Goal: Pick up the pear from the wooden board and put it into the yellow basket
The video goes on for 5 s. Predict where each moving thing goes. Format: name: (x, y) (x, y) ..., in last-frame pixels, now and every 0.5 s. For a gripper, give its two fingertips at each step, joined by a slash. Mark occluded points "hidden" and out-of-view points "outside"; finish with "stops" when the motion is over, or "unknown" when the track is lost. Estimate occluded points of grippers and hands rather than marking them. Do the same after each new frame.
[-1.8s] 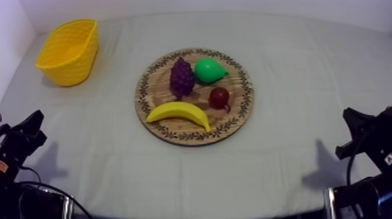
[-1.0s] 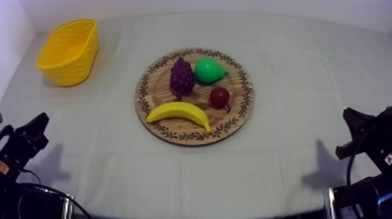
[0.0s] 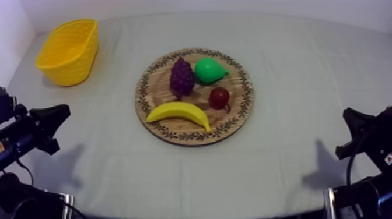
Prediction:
robot's left gripper: (71, 111)/(71, 111) (82, 86)/(82, 86) (107, 52)/(107, 52) (142, 31)/(142, 31) (181, 33)/(181, 33) (209, 35)/(209, 35) (201, 38)/(201, 38) (197, 37)/(200, 42) (192, 39)/(202, 53) (194, 50)/(208, 70) (197, 64)/(213, 83)

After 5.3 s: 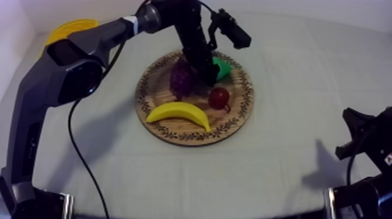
green toy pear: (216, 69) (215, 71) (214, 72) (212, 68) (211, 61) (207, 55) (192, 48) (140, 34) (88, 27) (51, 30) (48, 38)
robot's left gripper: (194, 68)/(210, 86) (198, 67)/(215, 86) (201, 63)/(220, 84) (204, 66)/(220, 81) (202, 61)/(218, 76) (195, 48)/(212, 66) (180, 44)/(197, 62) (131, 34)/(149, 48) (78, 27)/(96, 35) (39, 32)/(57, 36) (36, 38)/(55, 40)

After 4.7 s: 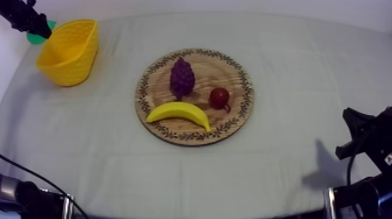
green toy pear: (40, 33) (53, 42) (66, 50) (74, 55) (75, 60) stops
robot's left gripper: (31, 35)/(50, 38) (44, 39)/(62, 42) (53, 46)/(72, 46) (53, 51)/(77, 50) (55, 45)/(70, 45) (55, 36)/(61, 36) (53, 34)/(55, 34) (54, 41)/(54, 41) (56, 76)/(56, 76) (56, 109)/(56, 109) (50, 123)/(51, 123)

